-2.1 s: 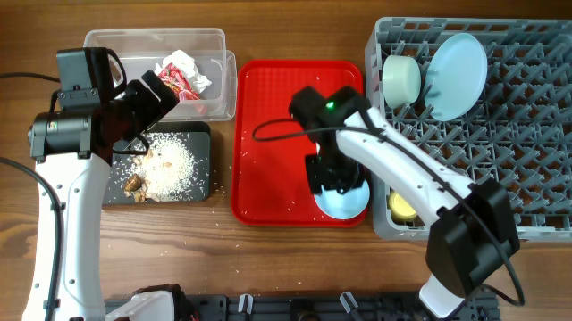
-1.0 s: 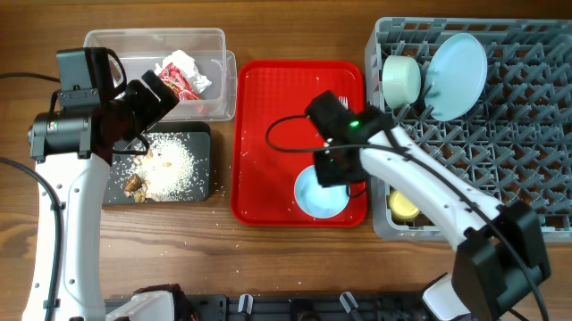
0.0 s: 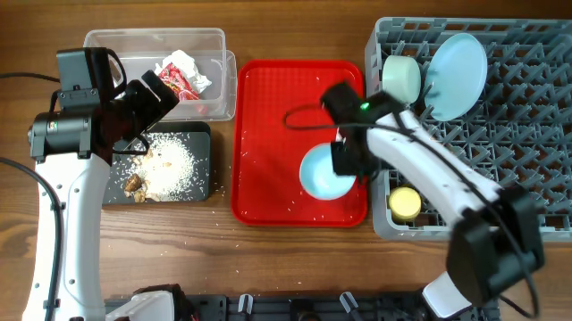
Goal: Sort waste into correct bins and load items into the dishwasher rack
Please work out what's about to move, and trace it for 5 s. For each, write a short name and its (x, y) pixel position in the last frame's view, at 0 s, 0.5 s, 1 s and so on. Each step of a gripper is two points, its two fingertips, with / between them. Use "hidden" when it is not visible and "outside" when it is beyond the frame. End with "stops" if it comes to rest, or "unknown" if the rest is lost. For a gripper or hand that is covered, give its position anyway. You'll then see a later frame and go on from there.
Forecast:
light blue bowl: (327, 171) hidden (434, 101) (420, 125) (408, 141) (402, 144) stops
white plastic spoon: hidden (351, 145) (351, 145) (351, 145) (351, 145) (351, 145) (351, 145) (356, 145) (367, 145) (378, 145) (393, 147)
robot's right gripper: (365, 172)/(366, 172) (479, 100)/(479, 100) (448, 91)/(449, 91) (440, 101)/(442, 101) (384, 108)/(429, 101) (305, 123)/(338, 127) (337, 128)/(361, 138) (341, 138)/(359, 145) (340, 145)/(345, 146) (345, 138)/(351, 140) (430, 130)/(436, 132)

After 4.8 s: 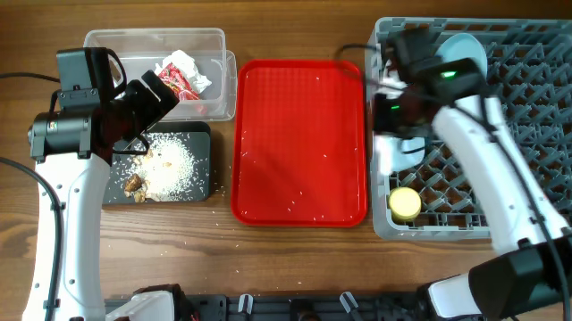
white plastic spoon: (385, 144) (404, 151) (423, 157) stops
robot's left gripper: (137, 125)/(172, 93) (137, 125)/(172, 93) (137, 125)/(172, 93) (137, 125)/(172, 93) (138, 125)/(173, 93) (138, 125)/(173, 93) (127, 112)/(169, 91) (148, 161)/(193, 161) (156, 170)/(200, 171) stops
robot's right gripper: (386, 135)/(392, 137) (442, 128)/(480, 139) (453, 125)/(509, 150) (488, 146)/(545, 166) (403, 157)/(441, 158) (396, 162)/(433, 161) stops

